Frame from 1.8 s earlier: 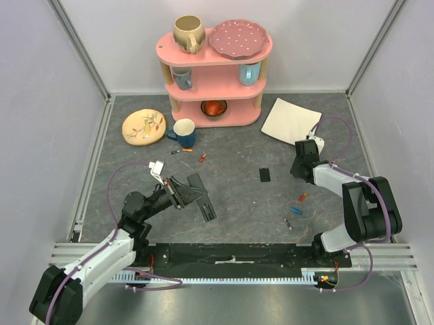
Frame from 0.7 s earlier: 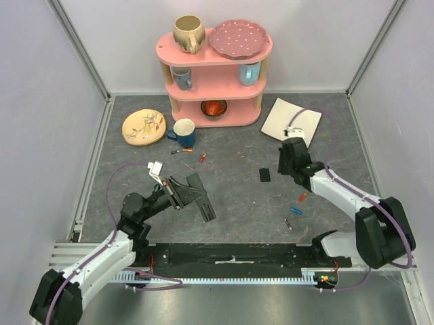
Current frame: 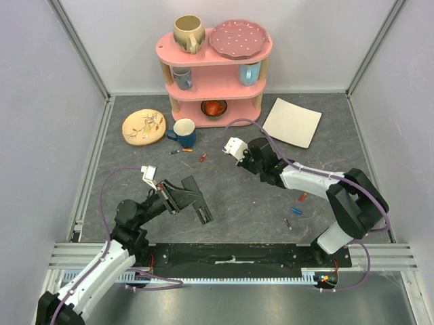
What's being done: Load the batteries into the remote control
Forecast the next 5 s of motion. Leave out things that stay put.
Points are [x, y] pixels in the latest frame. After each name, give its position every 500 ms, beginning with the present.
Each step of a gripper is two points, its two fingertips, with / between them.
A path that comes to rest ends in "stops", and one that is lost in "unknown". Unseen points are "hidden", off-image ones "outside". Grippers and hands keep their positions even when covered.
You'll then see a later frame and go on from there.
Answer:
robot's right gripper: [248, 160]/[248, 160] [237, 165]/[237, 165] [233, 170]/[233, 168] [231, 171]/[233, 165] [227, 163]/[232, 153] [227, 149]/[240, 148] [231, 169]/[250, 171] [227, 166]/[245, 168] stops

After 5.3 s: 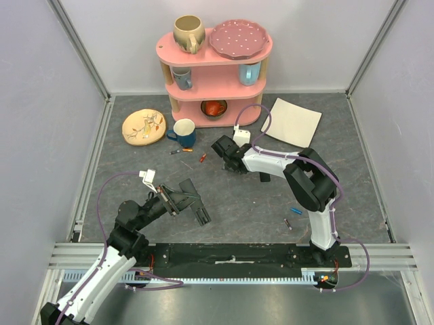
robot's right gripper: [231, 166]/[241, 168] [234, 167]/[244, 168] [232, 167]/[240, 161] [233, 176]/[235, 166] [233, 188]/[234, 179] [233, 188]/[235, 178] [232, 188]/[236, 174] [230, 144]/[238, 141] [238, 170]/[249, 171] [236, 174]/[246, 175] [236, 179]/[244, 180]

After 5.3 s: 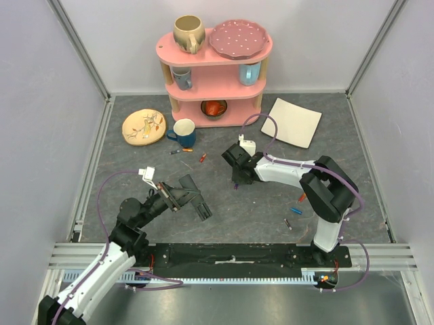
black remote control: [196, 198] [195, 197] [200, 197] [206, 193] [210, 188] [212, 186] stops
purple and blue battery: [237, 184] [238, 185] hidden [240, 174] [231, 183] [222, 193] [221, 195] [220, 197] stops
robot's left gripper: [199, 190]/[199, 190] [198, 189]/[198, 189] [203, 190]/[203, 190] [210, 187]/[210, 187] [213, 180]/[214, 179] [215, 181]/[215, 180] [216, 183]/[216, 182] [217, 181]/[217, 180] stops
robot's right gripper: [237, 180]/[242, 180] [239, 180]/[239, 180] [242, 170]/[242, 170] [239, 167]/[239, 167] [227, 173]/[227, 173] [217, 184]/[217, 184] [216, 186]/[216, 186] [215, 186]/[215, 186] [217, 188]/[217, 188] stops

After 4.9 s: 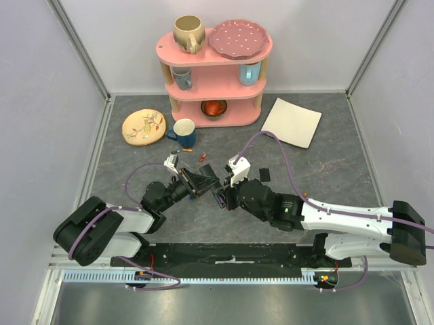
robot's right gripper: [217, 190]/[217, 190] [217, 193]/[217, 193] [217, 194]/[217, 194] [217, 193]/[218, 193] [215, 194]/[219, 192] [213, 193]/[219, 190] [214, 192]/[221, 188] [218, 186]/[237, 177] [219, 188]/[232, 185] [213, 193]/[223, 191] [215, 192]/[224, 192]

